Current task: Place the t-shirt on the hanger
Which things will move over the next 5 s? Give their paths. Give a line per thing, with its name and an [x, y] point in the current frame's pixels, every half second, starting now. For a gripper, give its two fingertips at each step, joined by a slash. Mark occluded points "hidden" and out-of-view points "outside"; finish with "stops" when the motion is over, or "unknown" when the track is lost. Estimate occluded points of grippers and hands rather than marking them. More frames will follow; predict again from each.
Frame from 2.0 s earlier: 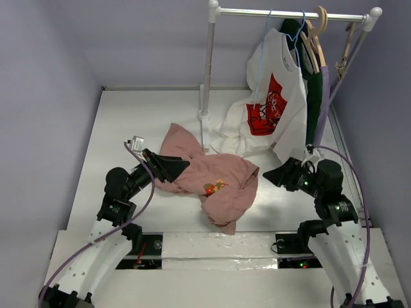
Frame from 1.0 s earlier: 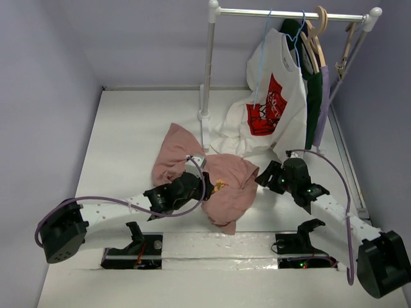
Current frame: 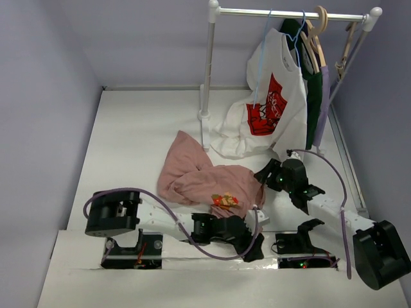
robot's left gripper: [256, 243]/[263, 255] [253, 190]/[261, 195] [252, 193]/[258, 198] [256, 187]/[262, 192] [252, 186]/[259, 190] [254, 181]/[258, 184] [254, 183]/[260, 187] [258, 180]/[262, 184] [251, 178]/[254, 180] [244, 167]/[246, 169] [253, 179]/[258, 182]
robot's right gripper: [254, 175]/[263, 180] [266, 176]/[266, 176] [271, 166]/[277, 169] [271, 169]/[275, 171] [267, 172]/[274, 174] [267, 174]/[271, 176] [266, 173]/[270, 174] [265, 174]/[269, 175] [259, 173]/[270, 177] [254, 174]/[263, 176] [267, 174]/[270, 175]

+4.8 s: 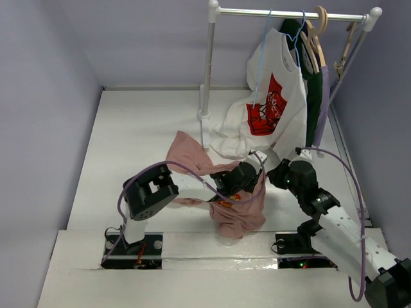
pink t-shirt: [214, 186] [214, 186] [214, 185] [214, 185] [213, 185] [213, 183] [213, 182] [212, 182] [209, 181] [206, 178] [200, 170]
robot's left gripper: [253, 177]/[257, 180] [259, 176]/[263, 179] [257, 179]/[261, 182] [257, 179]/[258, 180] [240, 163]/[241, 163] [226, 160]/[228, 161] [232, 167]/[239, 171] [230, 165]/[240, 170] [232, 164]/[233, 165] [192, 147]/[194, 148] [174, 136]/[176, 136]
robot's right gripper: [268, 172]/[270, 173] [265, 173]/[268, 174] [265, 174]/[270, 175] [263, 175]/[270, 177] [249, 180]/[259, 182] [247, 161]/[247, 161] [250, 161]/[250, 161] [249, 162]/[249, 162] [251, 163]/[251, 163] [207, 152]/[207, 152] [210, 119]/[210, 119]

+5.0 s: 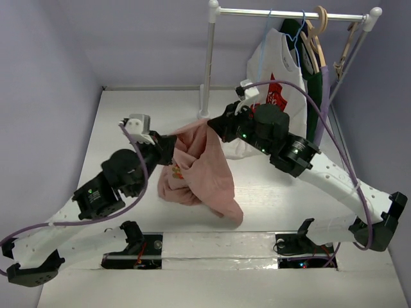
light blue wire hanger: [262, 60] [262, 60] [262, 60] [262, 60] [262, 61] [266, 62] [267, 80] [267, 114] [267, 156] [257, 177] [240, 171]
robot's left gripper: [174, 136]/[176, 136] [210, 170]/[212, 171] [220, 166]/[222, 167] [223, 165]/[225, 166] [224, 166]/[226, 167] [224, 166]/[226, 167] [222, 166]/[224, 167] [220, 149]/[221, 150] [213, 132]/[214, 132] [216, 128]/[218, 128] [225, 135]/[227, 136]
robot's right gripper: [210, 119]/[210, 119] [240, 166]/[246, 165] [255, 118]/[255, 118] [253, 46]/[268, 48] [259, 58]/[264, 58] [264, 55]/[264, 55] [273, 56]/[273, 56] [266, 112]/[266, 112] [274, 166]/[274, 166] [265, 180]/[265, 180] [253, 170]/[253, 170]

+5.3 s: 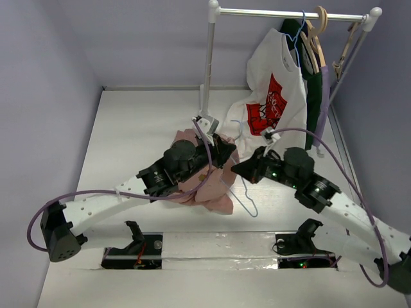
pink t-shirt: [202, 169] [204, 159] [212, 143] [211, 142] [212, 146] [211, 147] [210, 151] [210, 153] stops
light blue wire hanger: [225, 166] [215, 146] [219, 116] [221, 115] [223, 119] [222, 121] [220, 125] [218, 128] [211, 129] [214, 129] [212, 126]
robot's left gripper: [234, 145]/[236, 145] [239, 147]/[240, 148] [255, 142]/[265, 154] [192, 100]/[208, 104] [220, 93]/[234, 93] [225, 98]/[234, 98] [231, 101]/[234, 101] [223, 110]/[225, 110] [216, 112]/[218, 112] [218, 114]/[221, 114] [216, 111]/[217, 111]
robot's right gripper: [231, 168]/[231, 168] [222, 153]/[222, 153] [224, 127]/[224, 127] [232, 128]/[232, 128] [232, 131]/[232, 131] [228, 133]/[228, 133] [226, 134]/[226, 134] [220, 141]/[220, 141] [218, 145]/[218, 145] [219, 144]/[219, 144] [218, 146]/[222, 143]

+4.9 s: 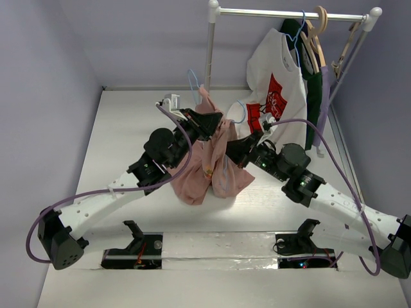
pink t-shirt: [209, 155] [207, 151] [204, 147] [203, 145] [198, 133] [205, 153] [200, 168] [202, 172] [203, 173] stops
light blue wire hanger: [214, 128] [207, 120] [204, 114] [202, 109] [194, 89] [194, 111] [189, 127] [193, 132] [196, 136] [197, 139] [200, 144]
robot's left gripper: [218, 112]/[220, 112] [208, 108]/[210, 108] [207, 103]/[208, 102] [207, 102]/[208, 102] [191, 73]/[193, 72] [195, 102]/[196, 101] [191, 116]/[192, 116] [197, 124]/[198, 124] [199, 126]/[199, 126] [199, 128]/[200, 128] [202, 138]/[203, 138]
robot's right gripper: [219, 144]/[219, 144] [226, 150]/[231, 145] [224, 176]/[230, 171] [219, 177]/[219, 177] [225, 187]/[225, 187] [235, 179]/[235, 179] [226, 201]/[237, 194] [217, 179]/[229, 170] [216, 168]/[220, 166] [219, 162]/[219, 162] [216, 146]/[216, 146]

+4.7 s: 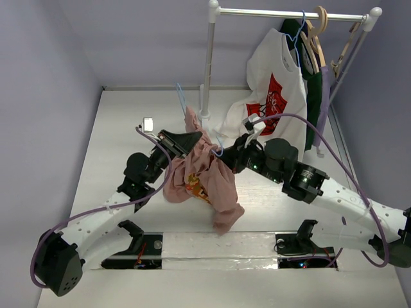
light blue wire hanger: [198, 140] [201, 146] [202, 152] [200, 150] [198, 148] [199, 149] [199, 149] [199, 149] [199, 149] [198, 150] [196, 151]
robot's left gripper: [200, 132]/[200, 131] [204, 145]/[204, 145] [201, 145]/[202, 145] [199, 142]/[199, 142] [196, 139]/[197, 138] stops
robot's right gripper: [216, 152]/[216, 152] [214, 145]/[214, 145] [215, 150]/[225, 147] [218, 177]/[223, 174] [211, 185]/[214, 183] [215, 189]/[224, 184] [212, 192]/[218, 189] [213, 192]/[215, 190] [214, 191]/[221, 187] [216, 193]/[216, 193] [194, 192]/[194, 192]

